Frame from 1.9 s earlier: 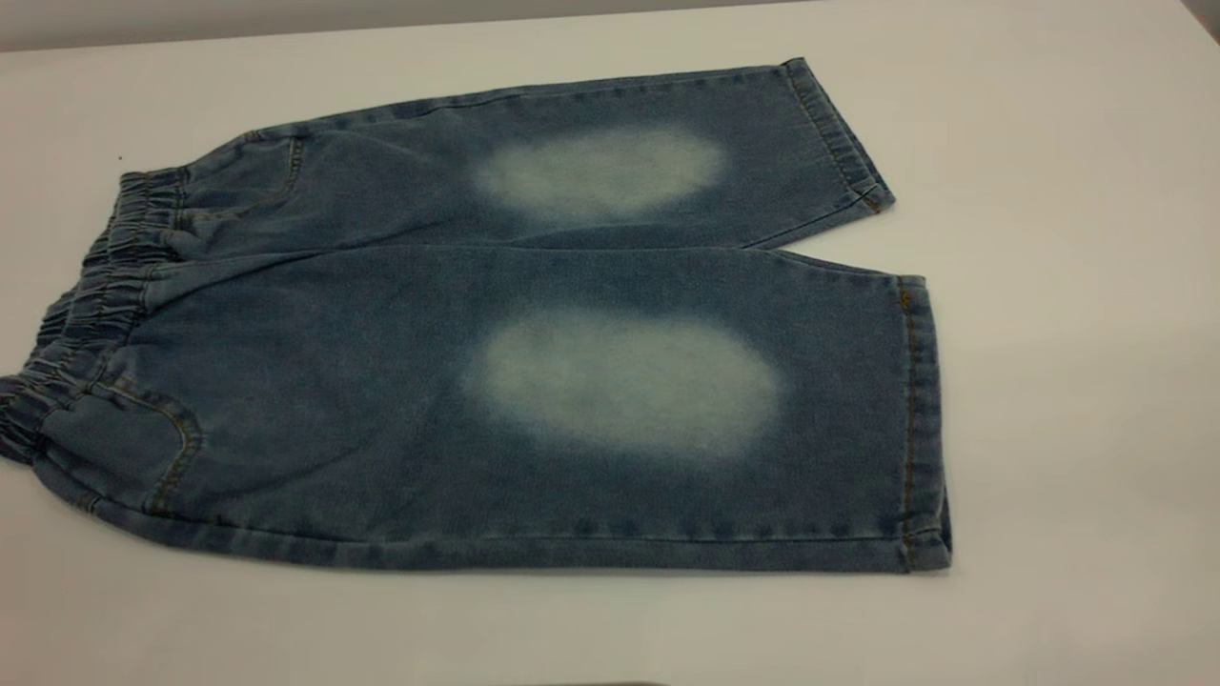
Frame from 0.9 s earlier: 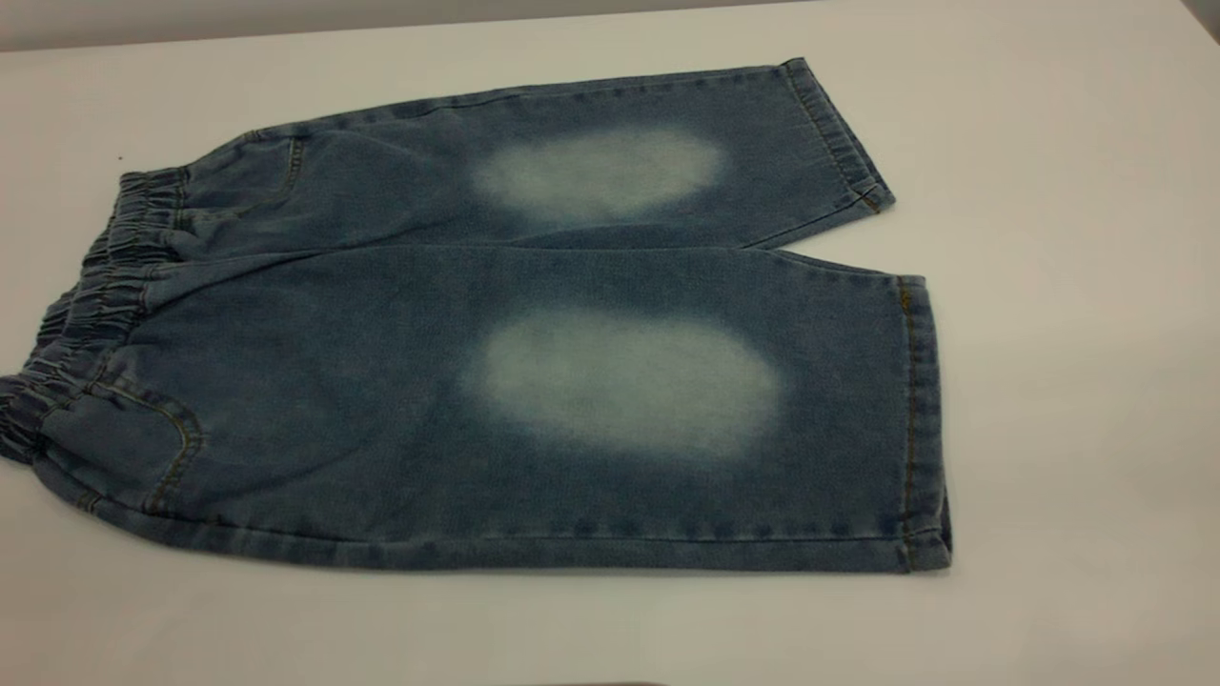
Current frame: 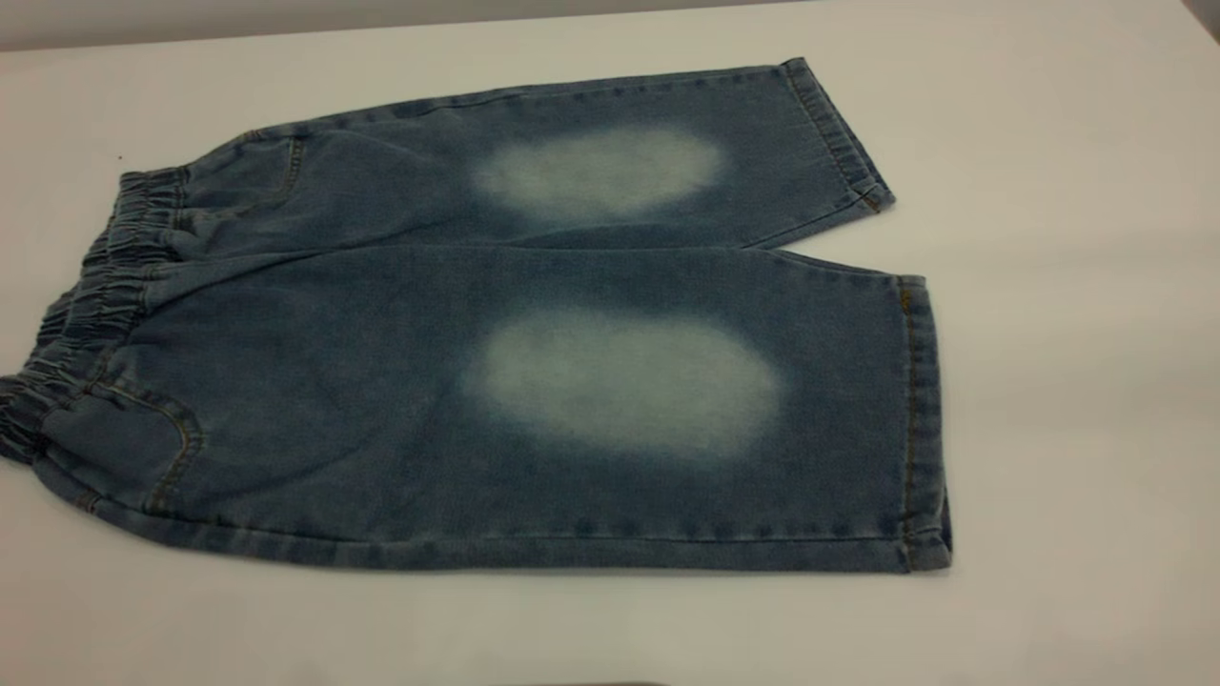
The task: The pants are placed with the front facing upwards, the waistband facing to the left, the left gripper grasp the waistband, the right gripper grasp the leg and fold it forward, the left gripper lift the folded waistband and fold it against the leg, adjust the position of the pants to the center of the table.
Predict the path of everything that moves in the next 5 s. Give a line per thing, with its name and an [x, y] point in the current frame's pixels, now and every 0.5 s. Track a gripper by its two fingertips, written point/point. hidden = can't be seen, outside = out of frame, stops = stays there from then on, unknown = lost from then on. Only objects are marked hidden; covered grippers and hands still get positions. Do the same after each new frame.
blue denim pants: [499, 332] [499, 332] [499, 332] [499, 332] [496, 333] [517, 332] [519, 325] [514, 320] [505, 317] [483, 320] [451, 297]
left gripper: outside outside [10, 366]/[0, 429] [84, 408]/[28, 449] [82, 423]/[63, 436] [108, 399]/[96, 407] [91, 315]/[81, 322] [76, 286]/[67, 294] [77, 288]/[68, 296] [67, 294]/[57, 302] [53, 266]/[44, 273]
right gripper: outside [1205, 147]/[1218, 238] [1148, 167]/[1218, 254] [1136, 170]/[1218, 258] [1134, 181]/[1218, 266] [1077, 355]/[1190, 411] [949, 460]/[1054, 519] [891, 559]/[986, 624] [831, 485]/[905, 549] [810, 447]/[851, 484] [760, 303]/[780, 328]

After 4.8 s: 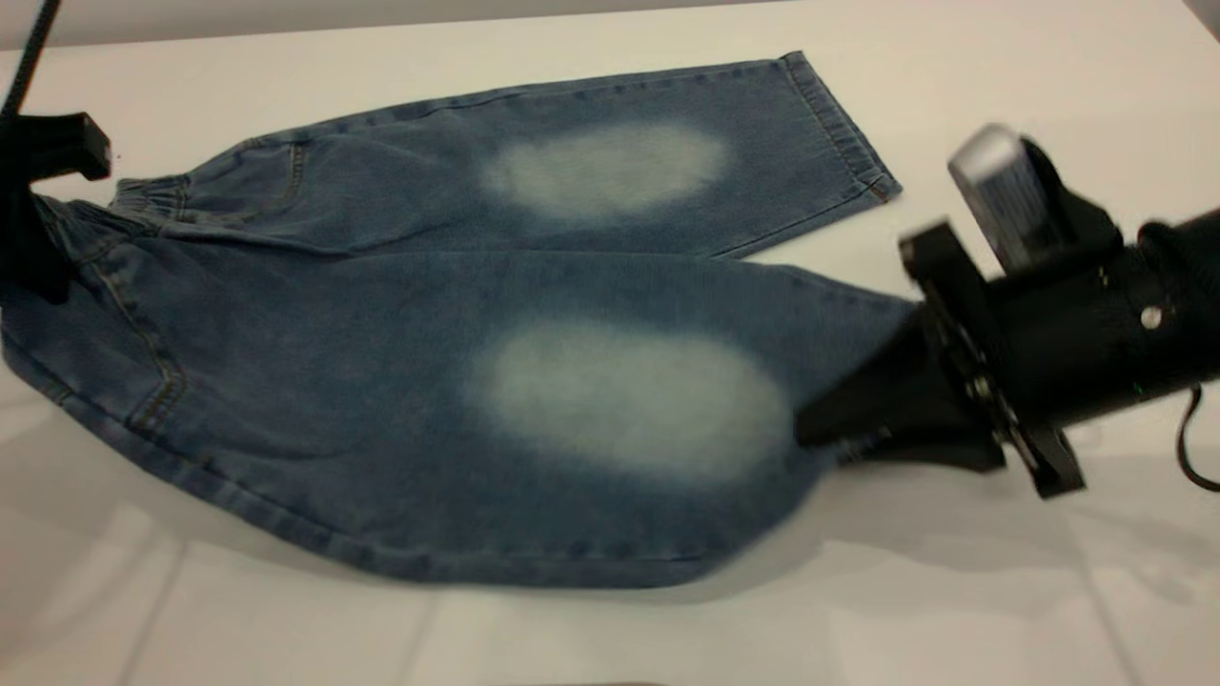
blue denim pants: [471, 322] [431, 271] [460, 215] [465, 181] [469, 166] [468, 174] [463, 177] [449, 175] stops
left gripper: [61, 297]/[51, 305] [44, 231]/[35, 239] [64, 156]/[54, 166] [67, 175]/[58, 186] [98, 196]/[90, 205] [148, 186]/[141, 197] [168, 149]/[172, 187] [161, 73]/[162, 162] [140, 62]/[106, 147] [121, 88]/[45, 145] [33, 126]/[0, 202]
right gripper: [799, 427]/[823, 450] [718, 169]/[734, 197] [708, 41]/[723, 64] [751, 19]/[762, 41] [792, 13]/[801, 35] [787, 30]/[798, 54] [760, 41]/[778, 84] [743, 16]/[765, 94] [696, 15]/[731, 97] [636, 31]/[691, 101] [625, 34]/[684, 101]

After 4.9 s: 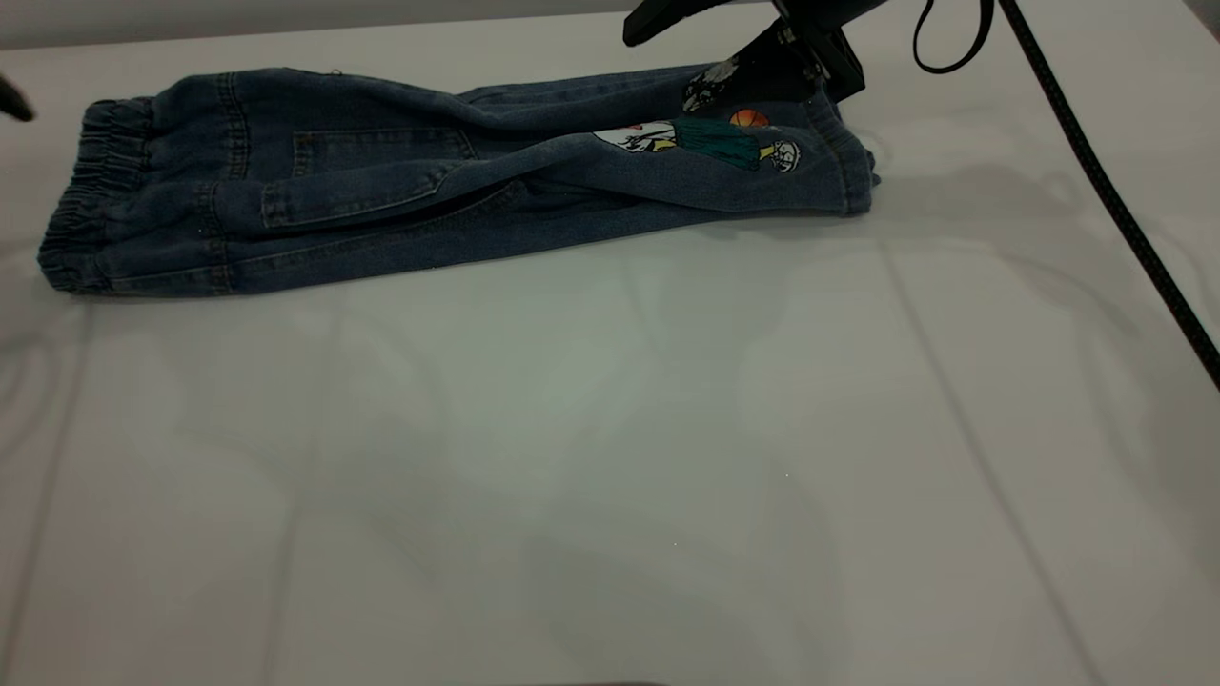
blue denim pants: [442, 173] [442, 173] [442, 173] [446, 170] [444, 170] [439, 166] [440, 147] [472, 135] [505, 124] [562, 118] [599, 132]
left gripper: [30, 116]/[0, 191] [46, 178]/[1, 259] [95, 242]/[25, 313] [109, 240]/[48, 308] [108, 239]/[70, 288] [95, 205]/[87, 221] [76, 51]/[69, 67] outside outside outside outside
right gripper: [625, 34]/[684, 101] [623, 34]/[682, 101] [623, 34]/[681, 101] [623, 34]/[681, 101] [621, 33]/[678, 101] [596, 33]/[653, 103] [485, 49]/[551, 118] [388, 78]/[462, 140] [423, 57]/[496, 114] outside outside

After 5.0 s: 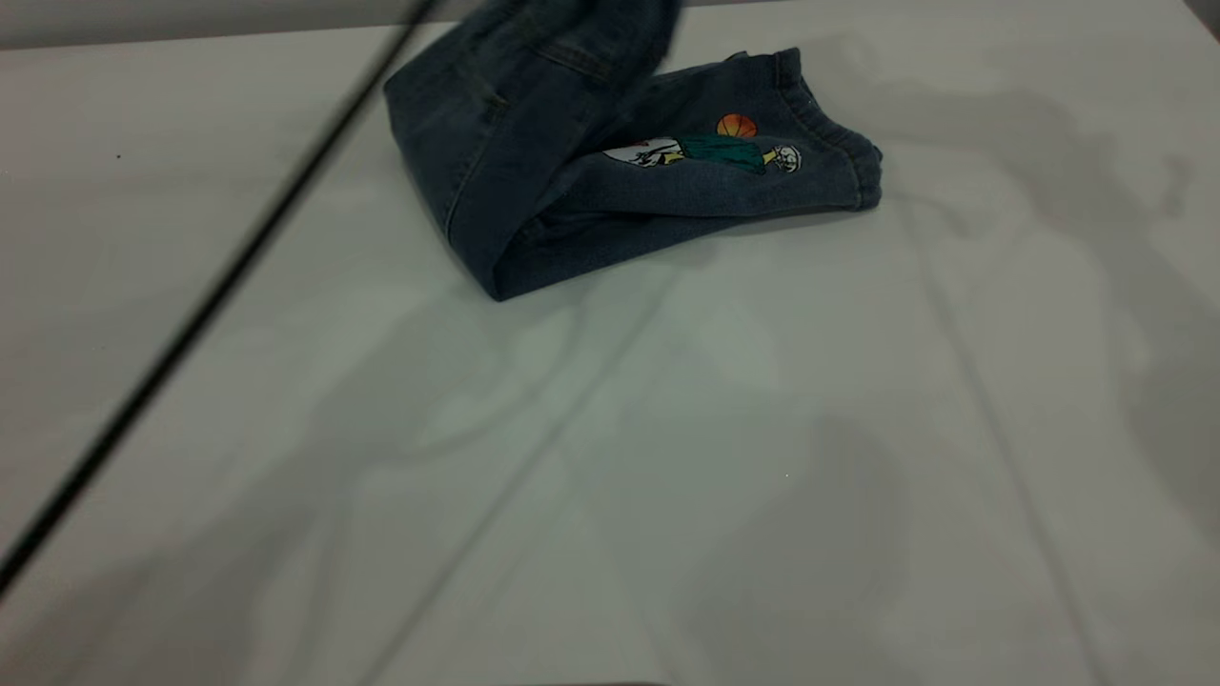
blue denim pants: [602, 133] [625, 149] [627, 152] [627, 152] [627, 152] [635, 162] [647, 177] [647, 203] [639, 225] stops
left gripper: outside [732, 64]/[693, 70] [759, 72]/[686, 76] outside outside outside outside outside outside outside outside
right gripper: outside outside outside outside [549, 95]/[631, 57] [569, 133]/[652, 96] [598, 188]/[684, 154] [605, 240]/[693, 204] [595, 265]/[682, 225] outside outside

